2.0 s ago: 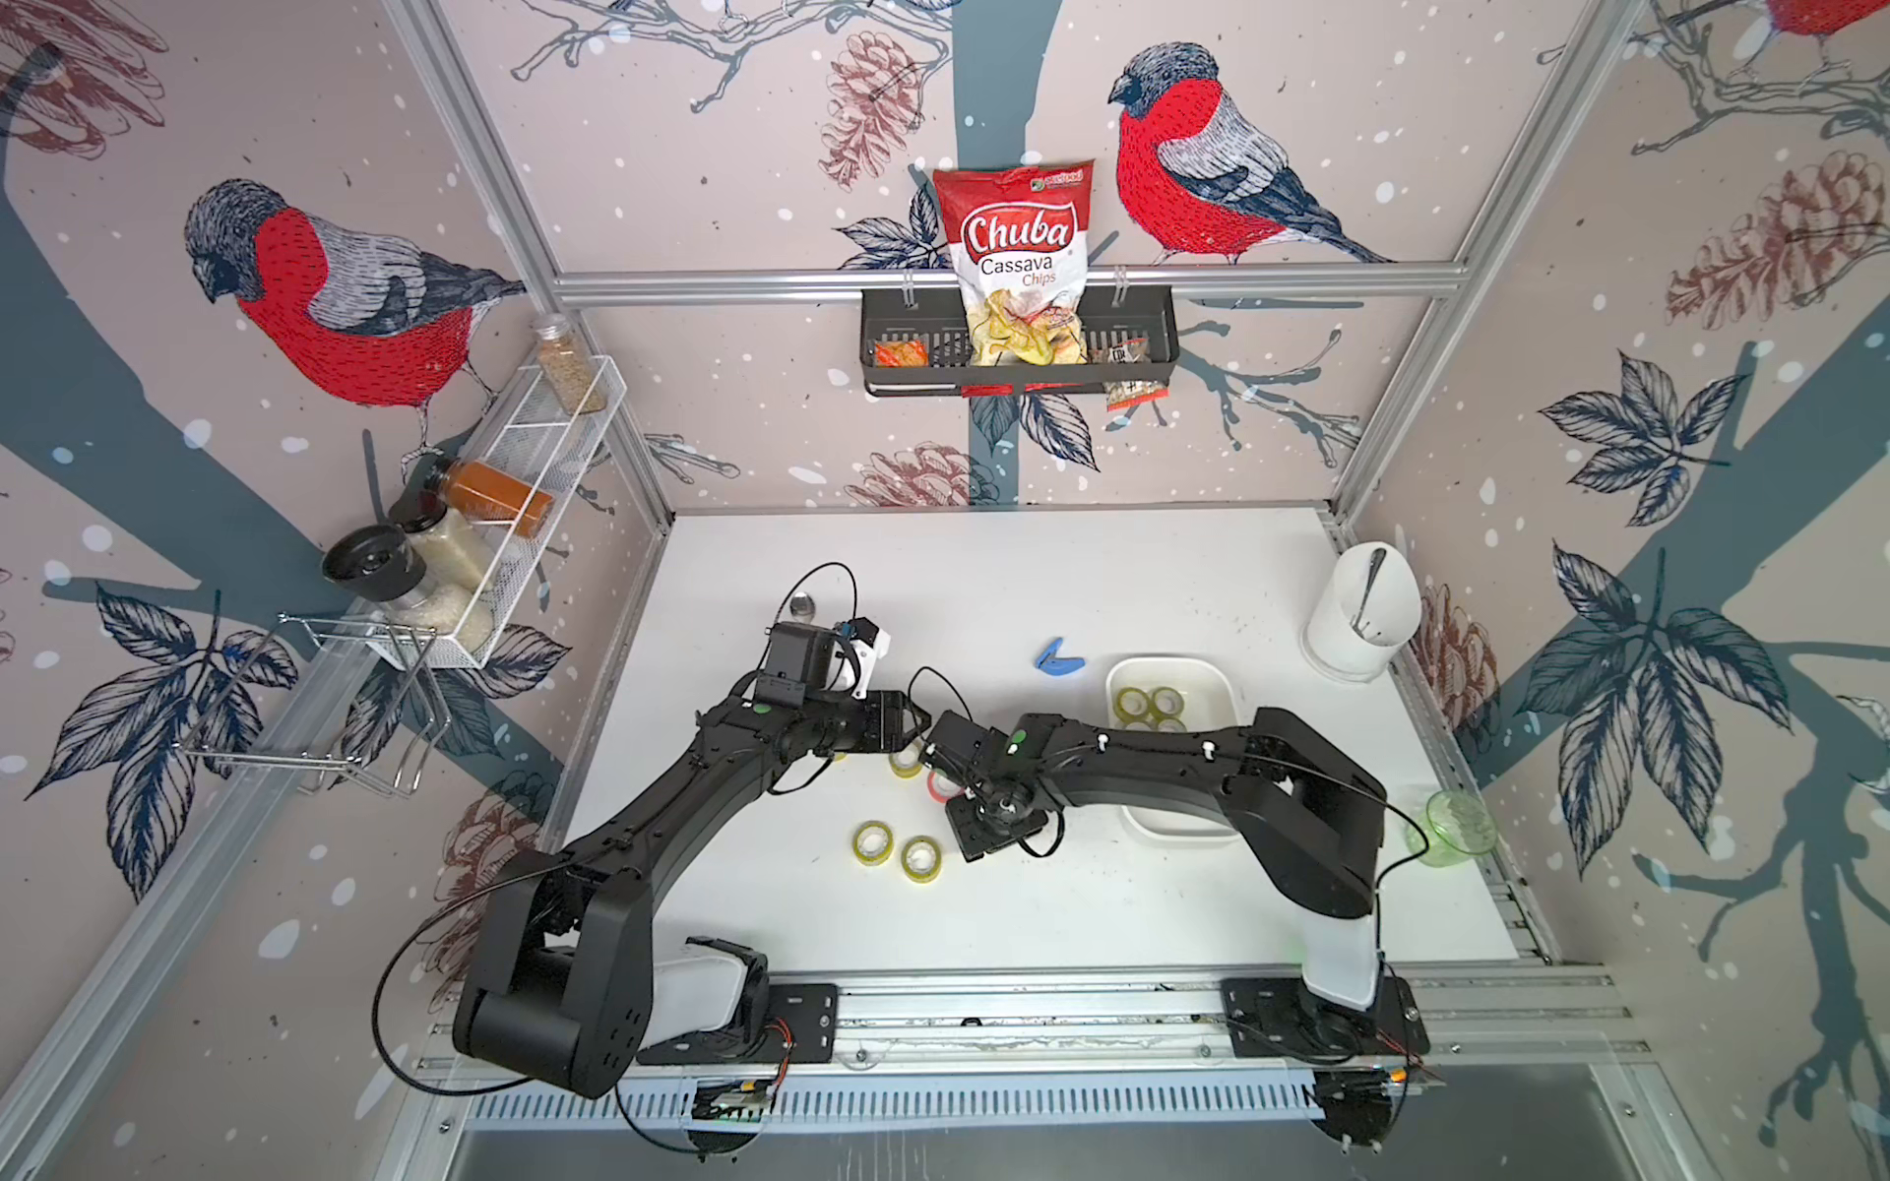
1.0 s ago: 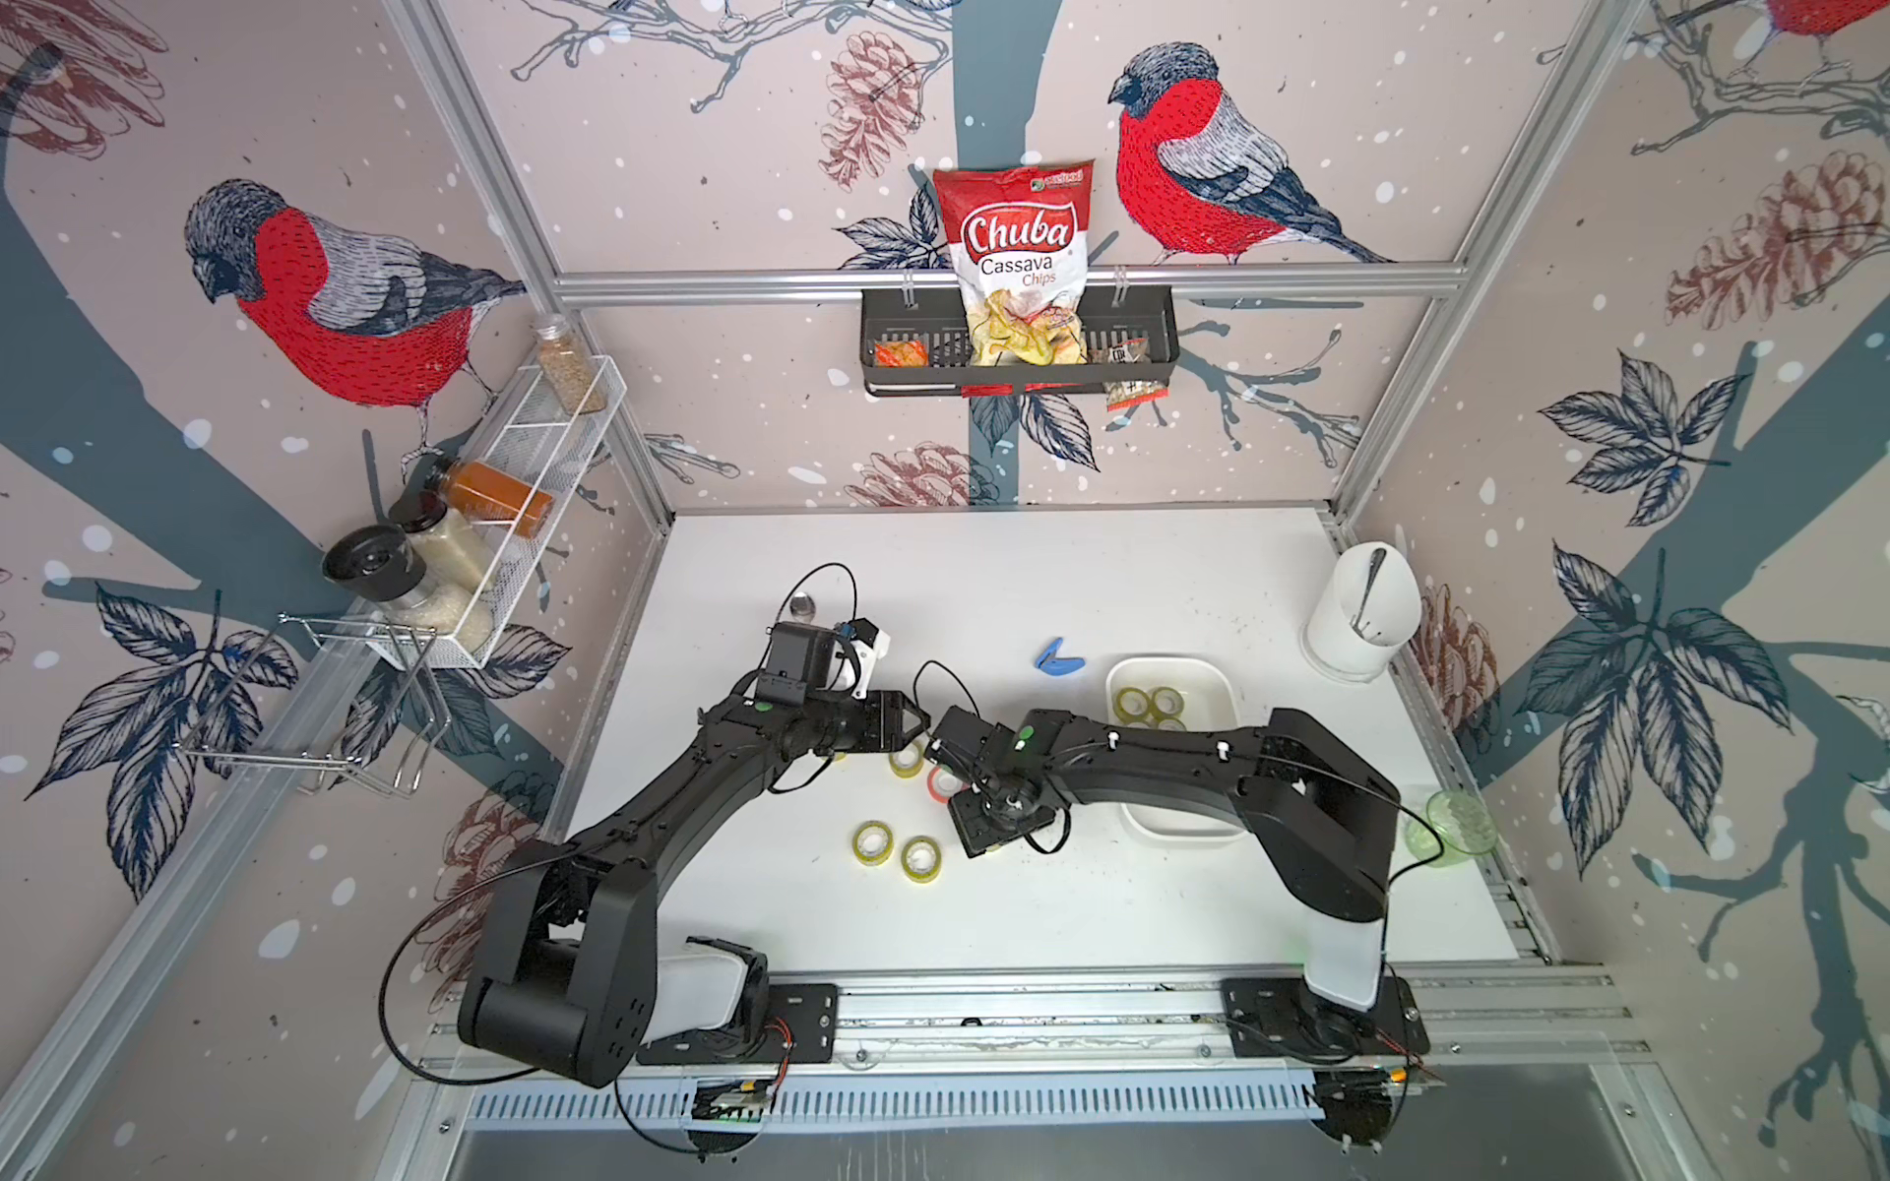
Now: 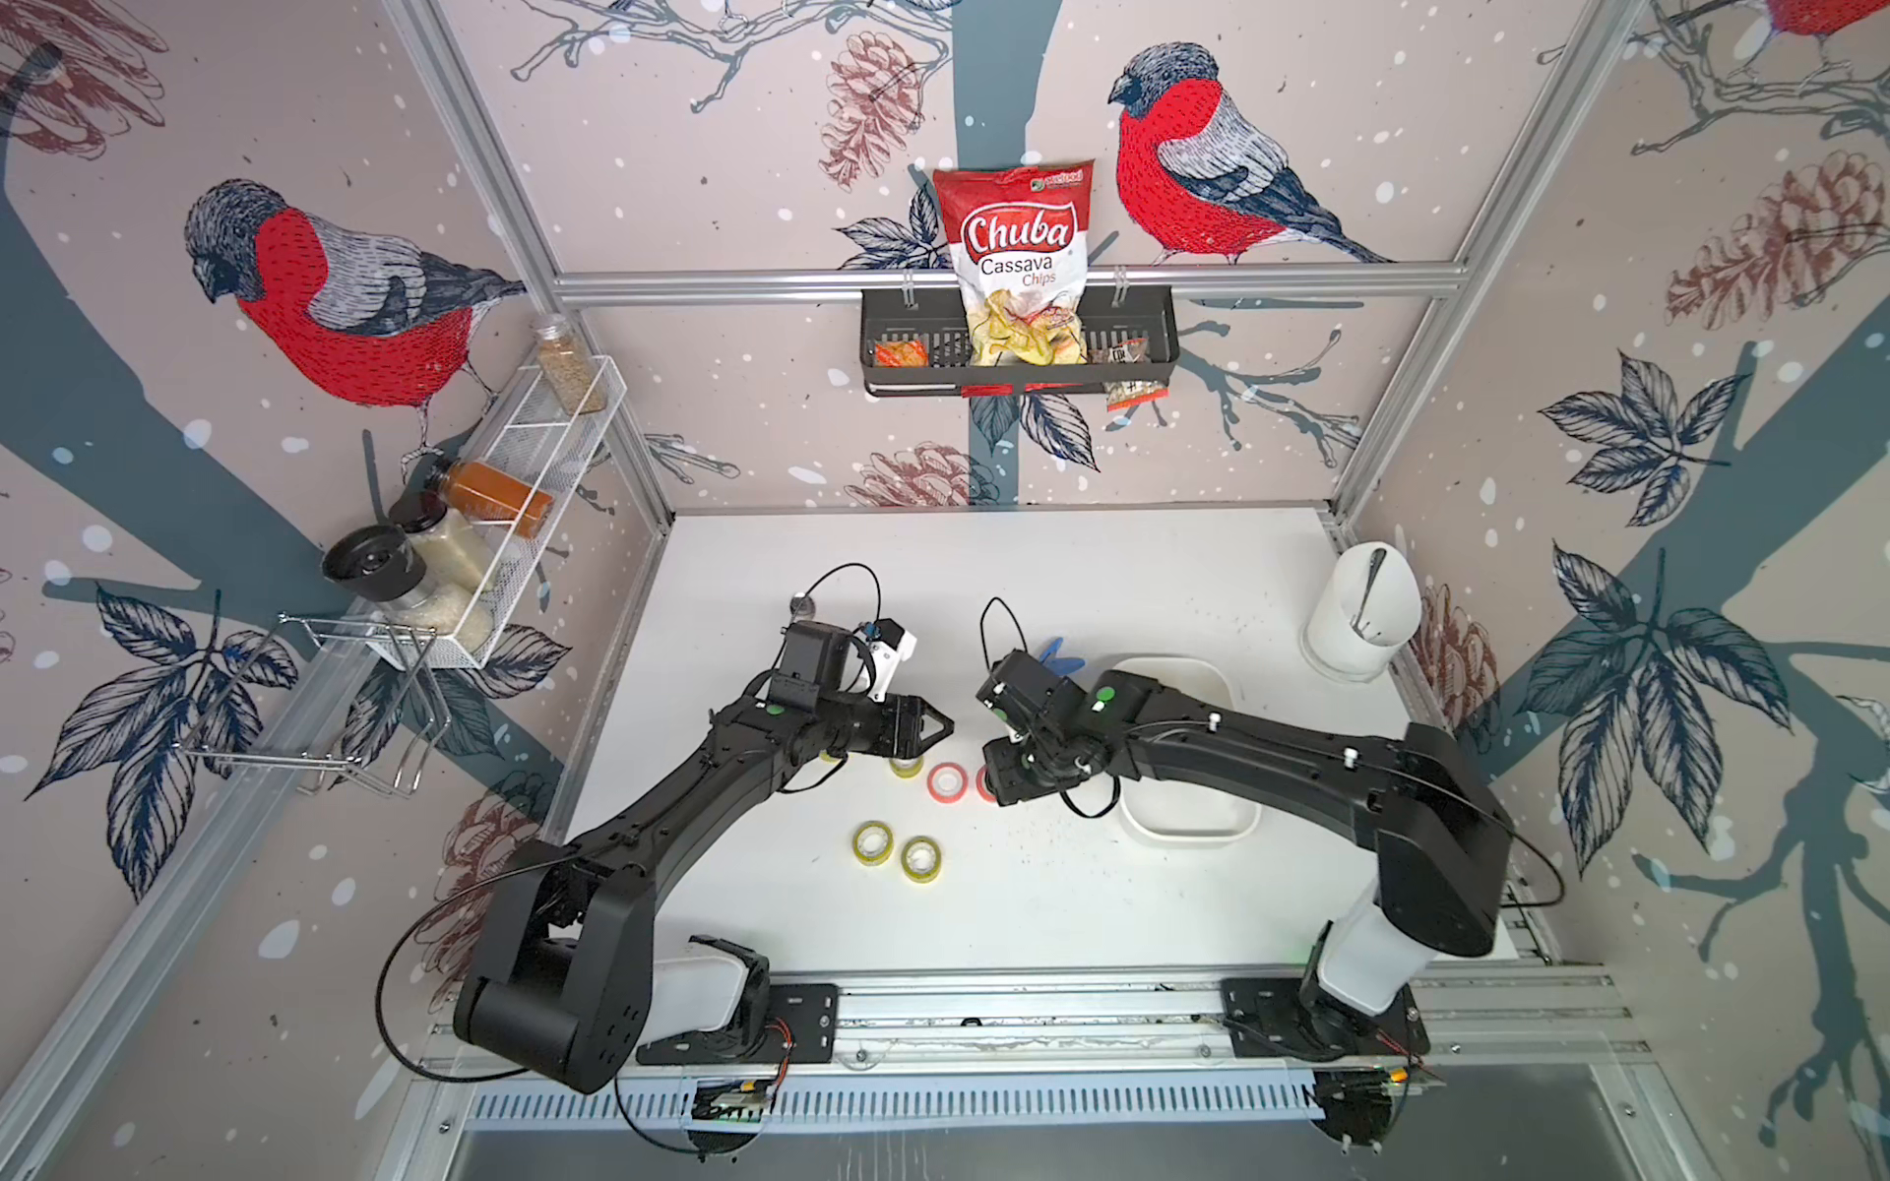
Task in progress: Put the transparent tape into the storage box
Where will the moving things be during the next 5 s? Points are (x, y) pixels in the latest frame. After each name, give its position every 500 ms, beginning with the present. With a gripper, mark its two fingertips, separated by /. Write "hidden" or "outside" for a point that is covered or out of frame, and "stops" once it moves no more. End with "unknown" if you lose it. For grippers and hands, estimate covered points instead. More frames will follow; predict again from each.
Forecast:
robot's left gripper: (924, 725)/(952, 728) (977, 715)/(1002, 726) (1017, 691)/(1039, 704) (1023, 696)/(1044, 712) (1025, 696)/(1045, 711) (1023, 695)/(1044, 710) (1022, 698)/(1042, 713) (1020, 697)/(1041, 712) (1013, 693)/(1037, 710) (983, 715)/(1010, 726) (926, 725)/(955, 727)
robot's right gripper: (989, 784)/(1024, 775) (1097, 734)/(1131, 739) (1171, 747)/(1203, 758) (1148, 761)/(1180, 771) (1126, 768)/(1158, 775) (1126, 771)/(1160, 778) (1123, 771)/(1160, 779) (1122, 759)/(1157, 766) (1126, 725)/(1168, 732) (1066, 726)/(1106, 718) (1007, 766)/(1044, 750)

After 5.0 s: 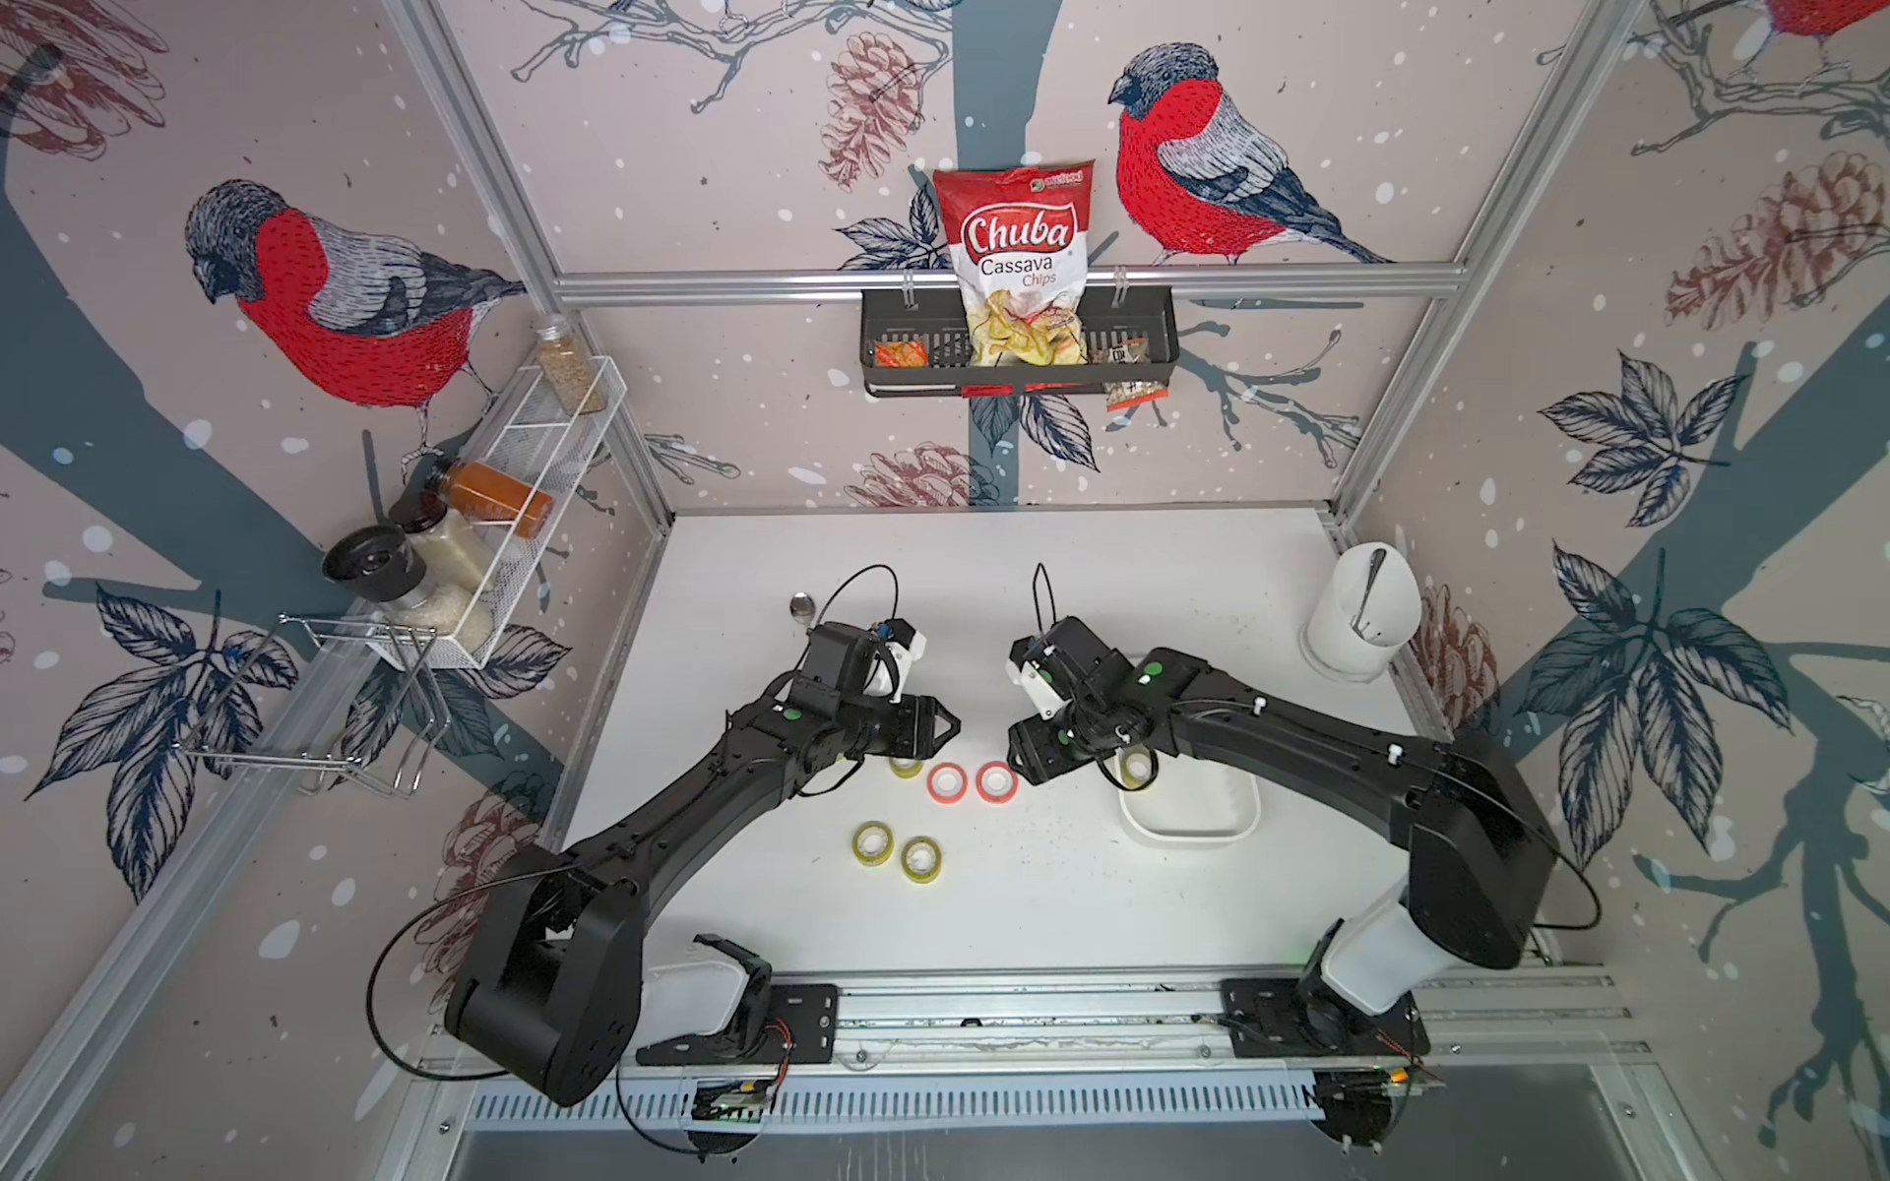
robot's left gripper: (929, 724)/(959, 726) (886, 739)/(911, 737) (867, 757)/(893, 753) (861, 755)/(890, 752) (869, 760)/(894, 756) (879, 759)/(898, 756) (884, 751)/(904, 749) (897, 748)/(913, 747) (914, 733)/(922, 733) (975, 689)/(983, 690) (1076, 679)/(1084, 682)
robot's right gripper: (1010, 764)/(1047, 747) (1001, 769)/(1037, 753) (1004, 769)/(1039, 754) (1003, 771)/(1038, 757) (1004, 773)/(1039, 760) (1006, 774)/(1041, 762) (1013, 770)/(1048, 758) (1021, 766)/(1057, 755) (1054, 733)/(1089, 730) (1167, 698)/(1203, 711) (1233, 697)/(1269, 719)

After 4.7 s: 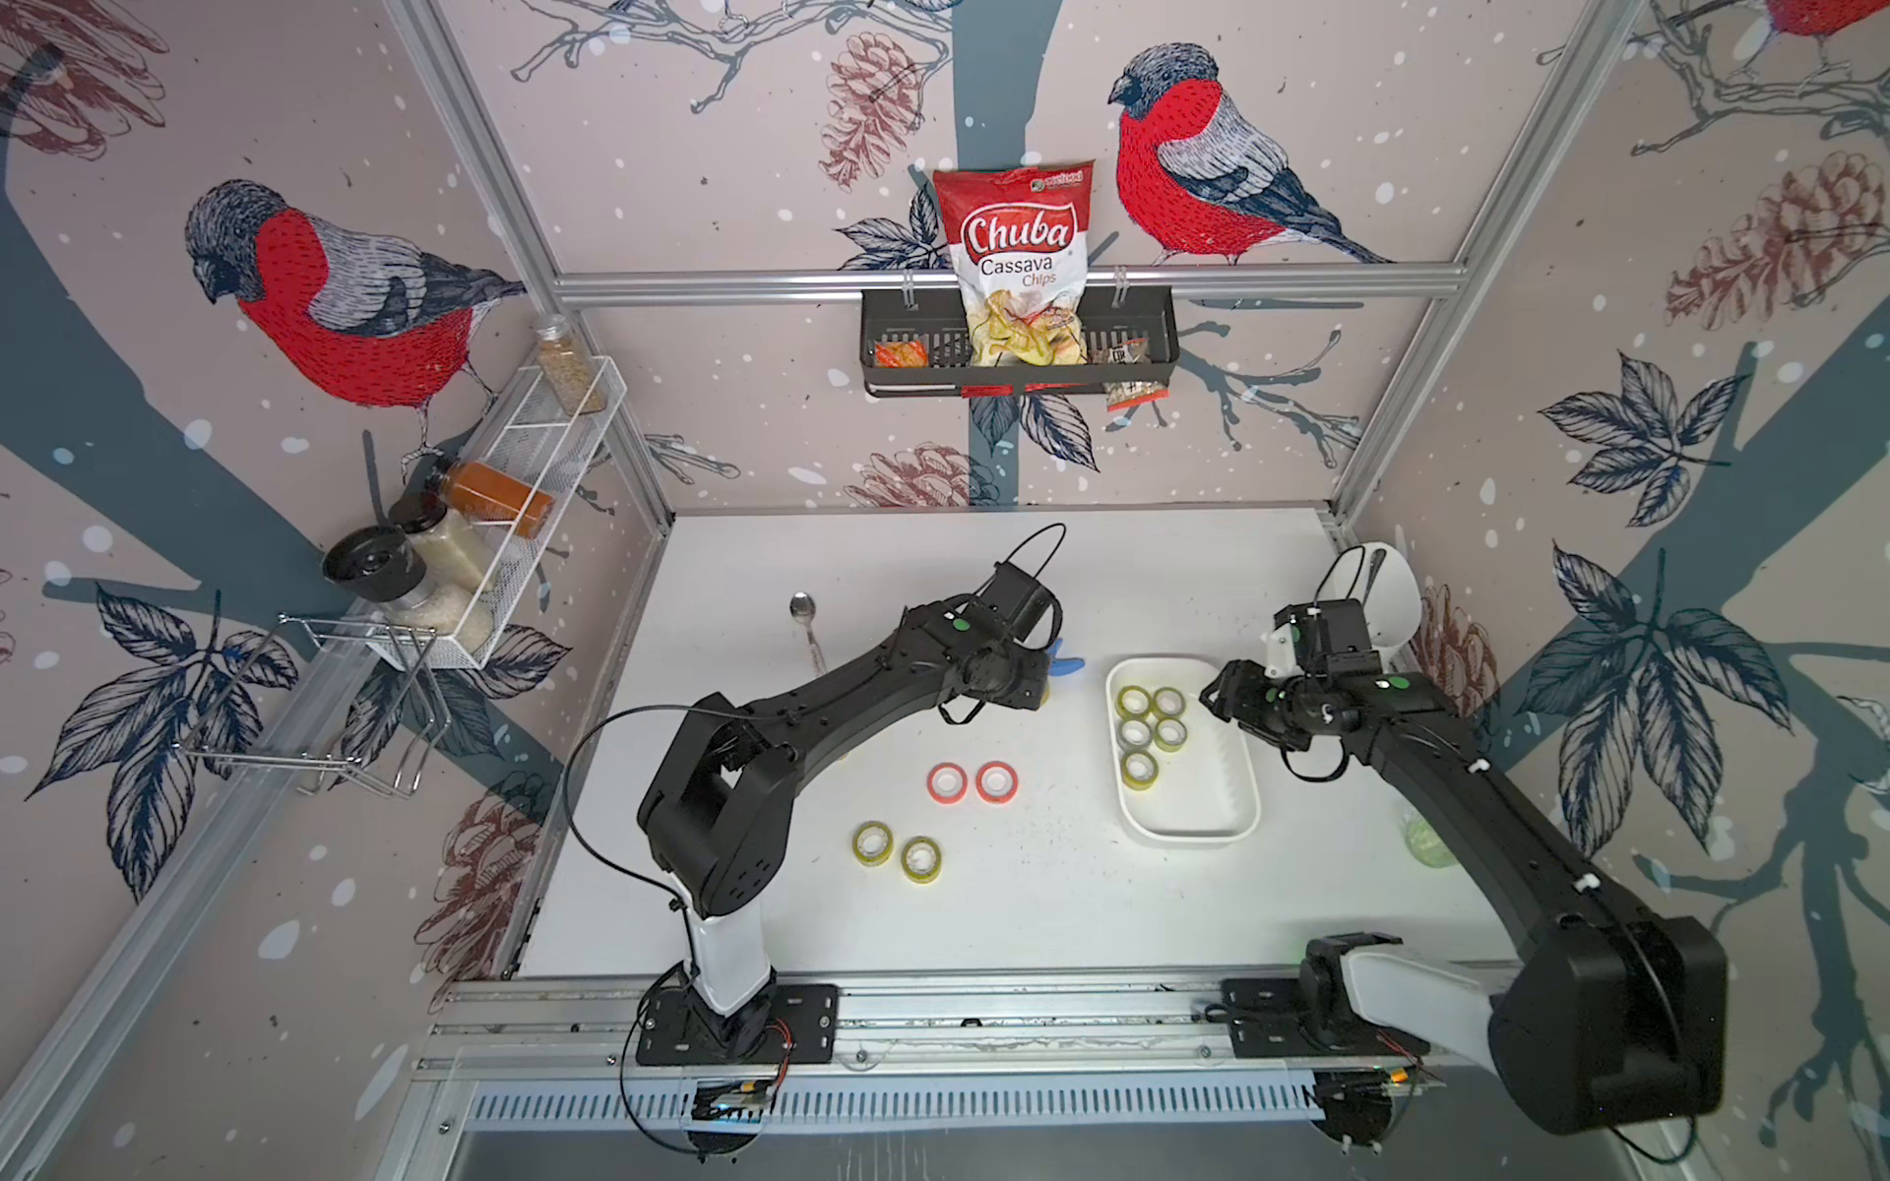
robot's left gripper: (1017, 682)/(1026, 684) (1130, 702)/(1138, 706) (1171, 740)/(1179, 745) (1177, 751)/(1185, 756) (1173, 752)/(1181, 757) (1167, 747)/(1178, 754) (1166, 742)/(1180, 752) (1151, 736)/(1167, 746) (1108, 711)/(1126, 720) (1013, 673)/(1031, 681) (961, 664)/(979, 671)
robot's right gripper: (1201, 696)/(1237, 714) (1242, 700)/(1277, 724) (1253, 700)/(1288, 725) (1254, 702)/(1288, 728) (1253, 705)/(1287, 731) (1254, 704)/(1288, 730) (1257, 697)/(1291, 721) (1228, 700)/(1267, 720) (1195, 744)/(1228, 755) (1192, 757)/(1217, 767) (1185, 760)/(1207, 771)

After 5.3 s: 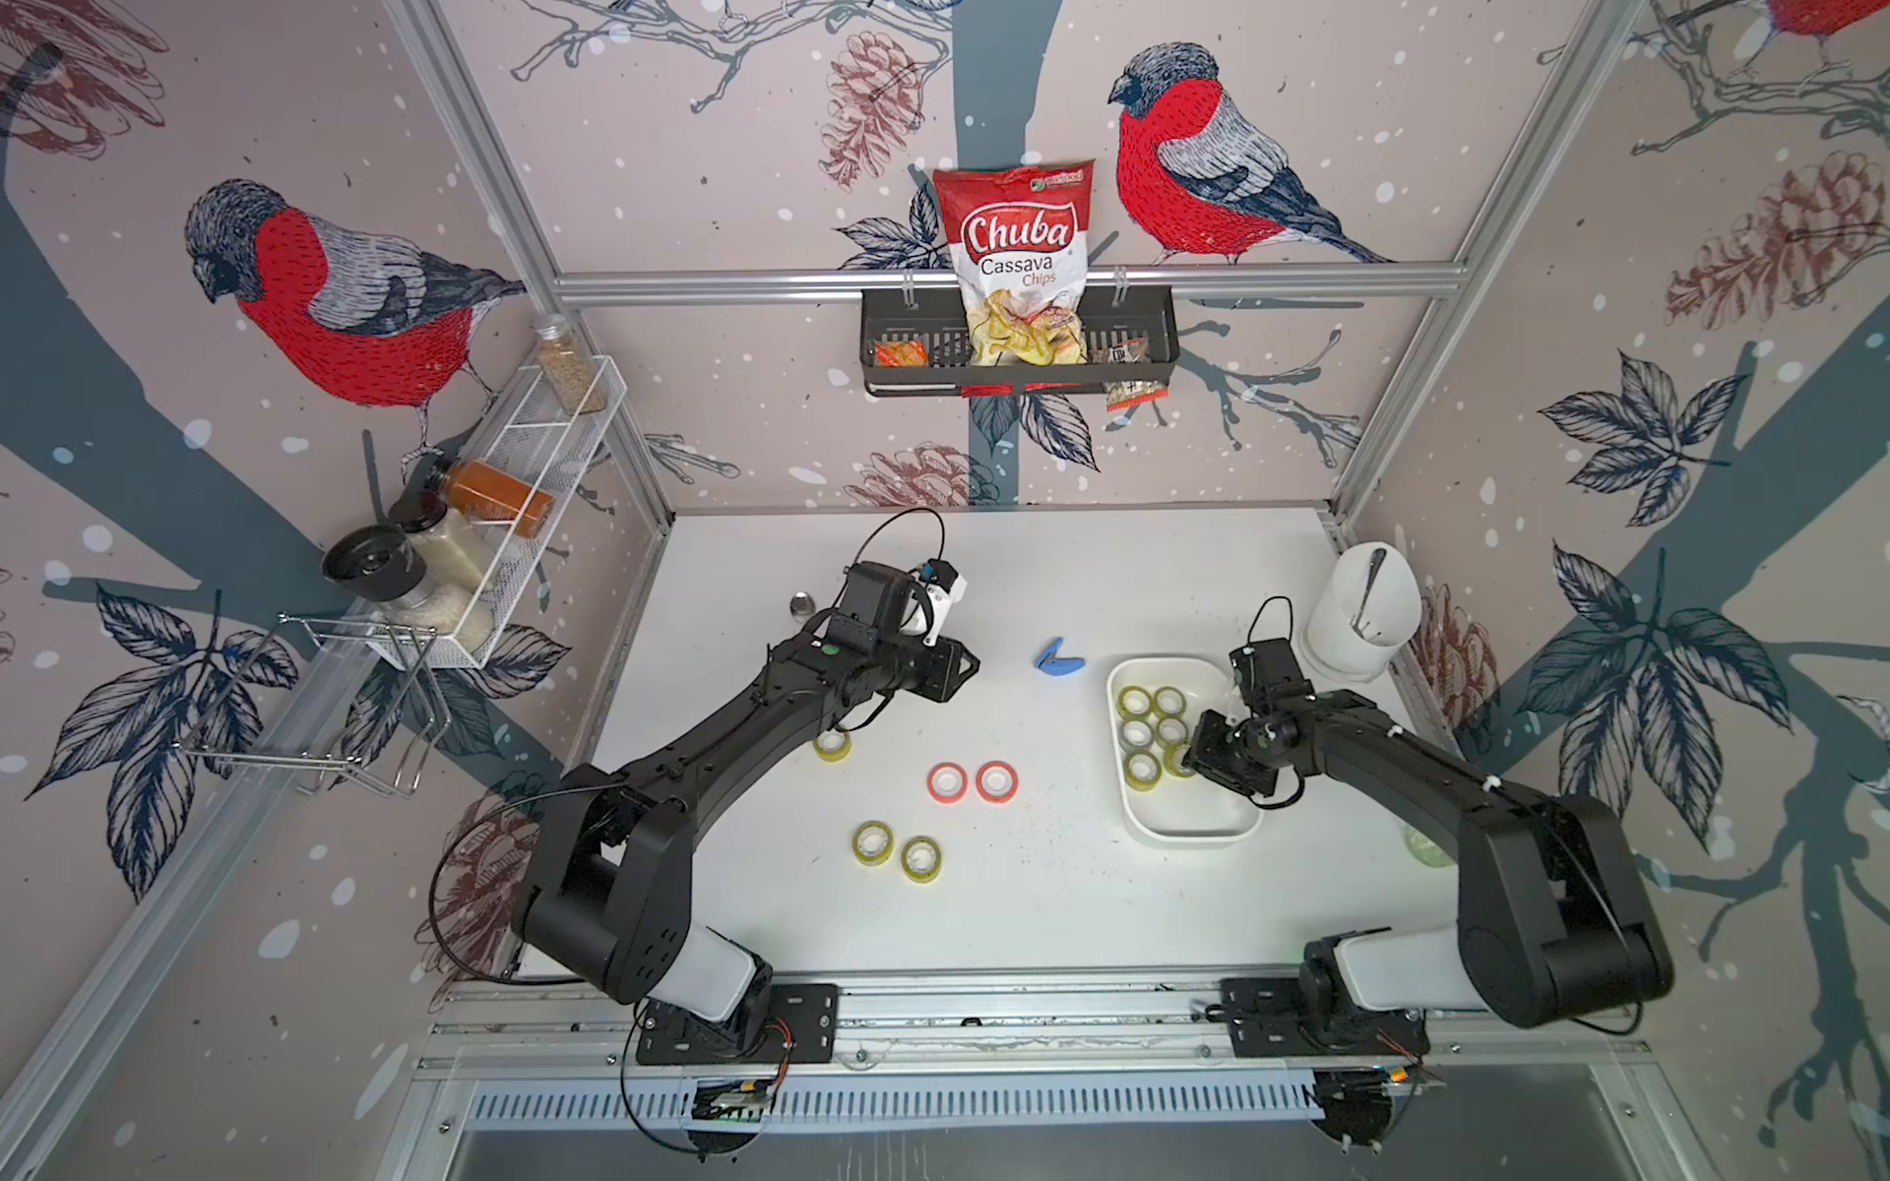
robot's left gripper: (960, 660)/(977, 666) (960, 660)/(977, 665) (959, 659)/(976, 665) (958, 658)/(975, 664) (955, 656)/(972, 662) (926, 668)/(952, 674) (834, 709)/(878, 701) (786, 748)/(837, 732) (805, 752)/(850, 738) (813, 752)/(852, 741) (825, 733)/(858, 726)
robot's right gripper: (1184, 762)/(1205, 773) (1190, 761)/(1199, 766) (1193, 769)/(1198, 771) (1188, 772)/(1203, 780) (1174, 731)/(1205, 744) (1111, 712)/(1150, 710) (1052, 721)/(1095, 708) (1049, 732)/(1093, 718) (1052, 735)/(1096, 722) (1059, 728)/(1103, 716) (1098, 700)/(1143, 699)

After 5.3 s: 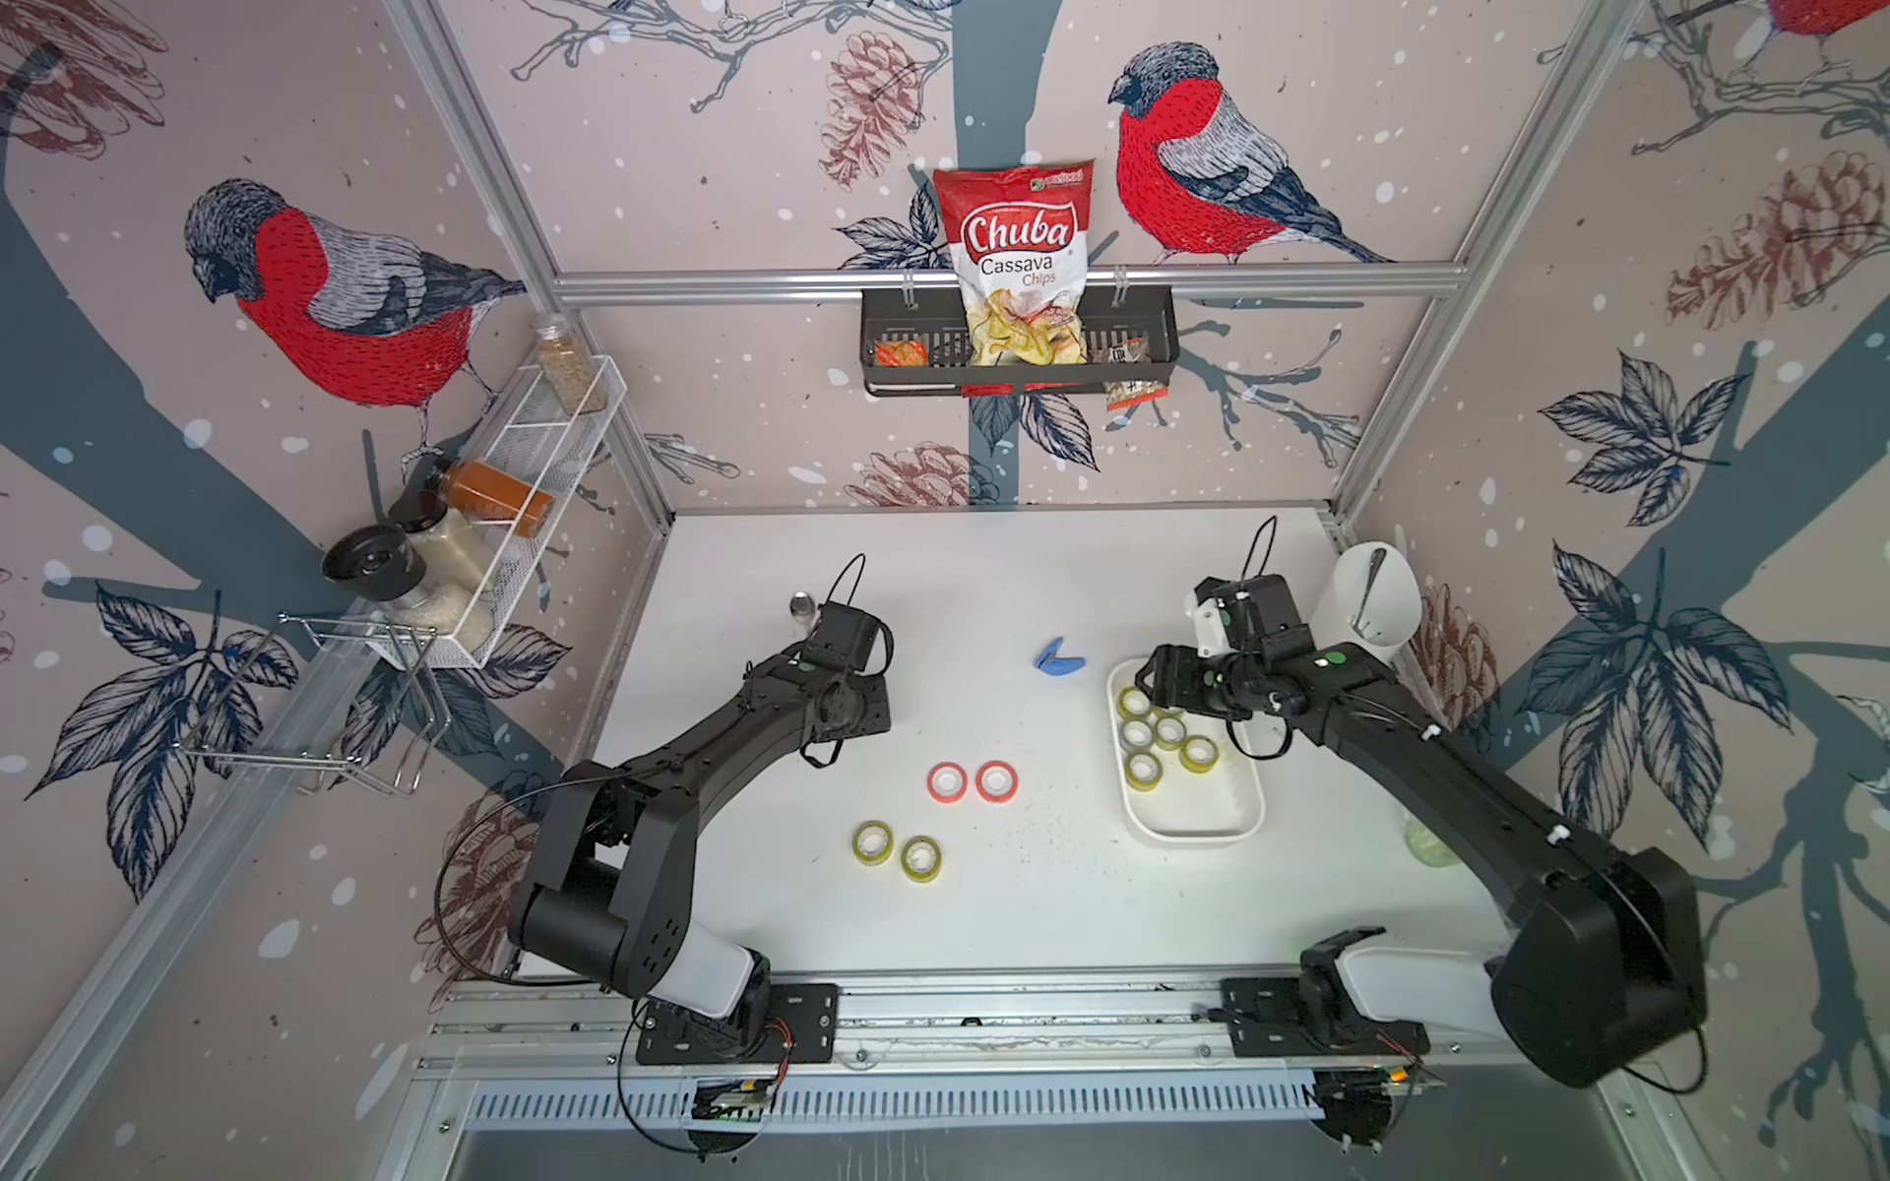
yellowish transparent tape roll: hidden hidden hidden (1152, 774) (1166, 803) stops
robot's left gripper: (845, 718)/(878, 712) (941, 676)/(973, 676) (1064, 669)/(1097, 678) (1144, 723)/(1175, 737) (1120, 709)/(1154, 722) (1010, 660)/(1043, 667) (960, 646)/(991, 655) (942, 641)/(974, 649) stops
robot's right gripper: (1137, 680)/(1180, 689) (1202, 672)/(1242, 694) (1241, 679)/(1280, 706) (1252, 686)/(1289, 713) (1211, 713)/(1249, 729) (1168, 776)/(1211, 784) (1155, 811)/(1199, 816) (1160, 820)/(1196, 825) (1149, 799)/(1177, 804) (1143, 799)/(1191, 809) (1143, 816)/(1183, 825)

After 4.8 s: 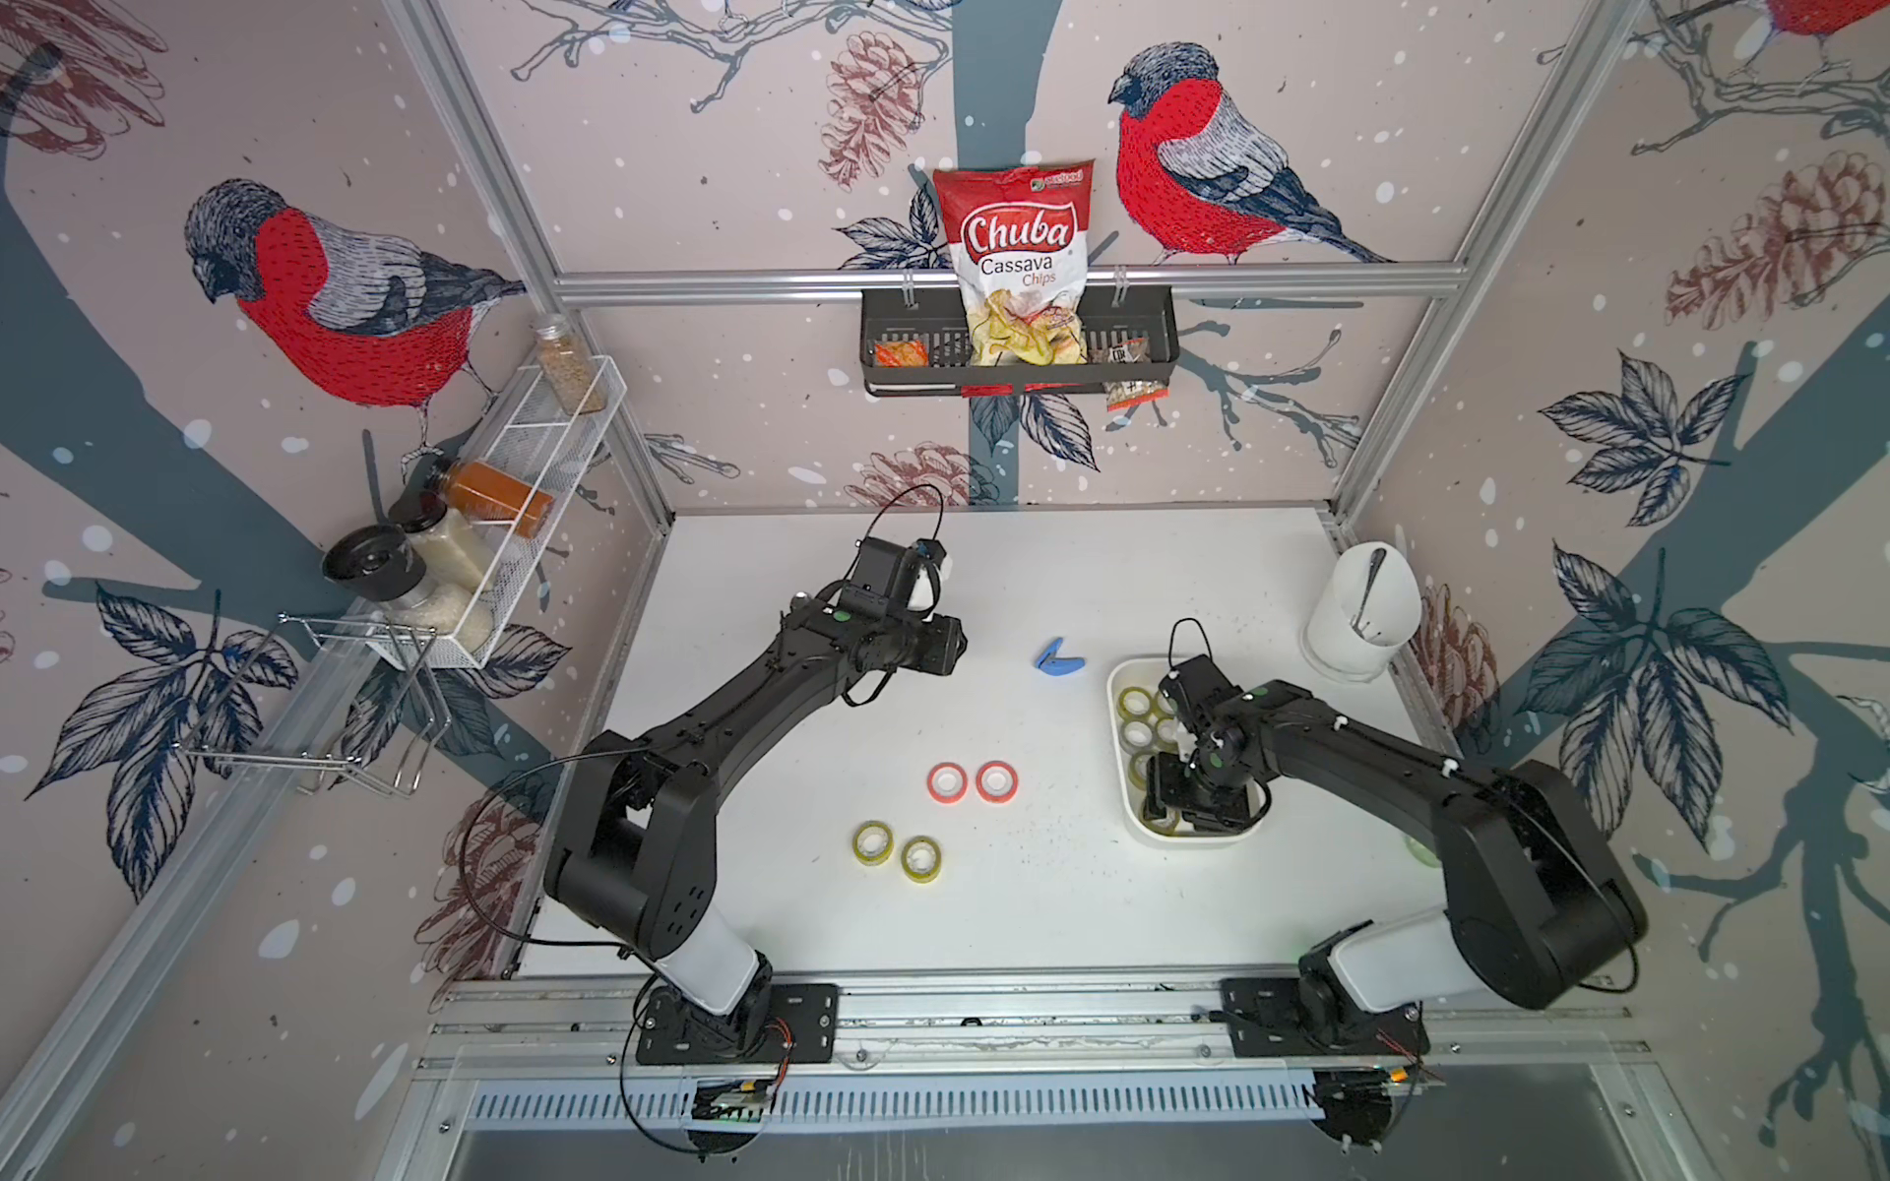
robot's left gripper: (934, 639)/(964, 645) (932, 638)/(962, 644) (931, 637)/(961, 642) (913, 640)/(947, 645) (857, 697)/(892, 693) (842, 715)/(876, 709) (821, 709)/(854, 701) (813, 712)/(846, 702) (814, 715)/(847, 706) (843, 718)/(874, 713) (897, 721)/(927, 721)
robot's right gripper: (1145, 816)/(1194, 827) (1140, 803)/(1171, 811) (1130, 784)/(1173, 795) (1111, 737)/(1150, 737) (994, 791)/(1034, 764) (919, 861)/(959, 820) (901, 876)/(942, 837) (903, 875)/(936, 846) (919, 849)/(950, 826) (940, 817)/(973, 802) (997, 751)/(1031, 749)

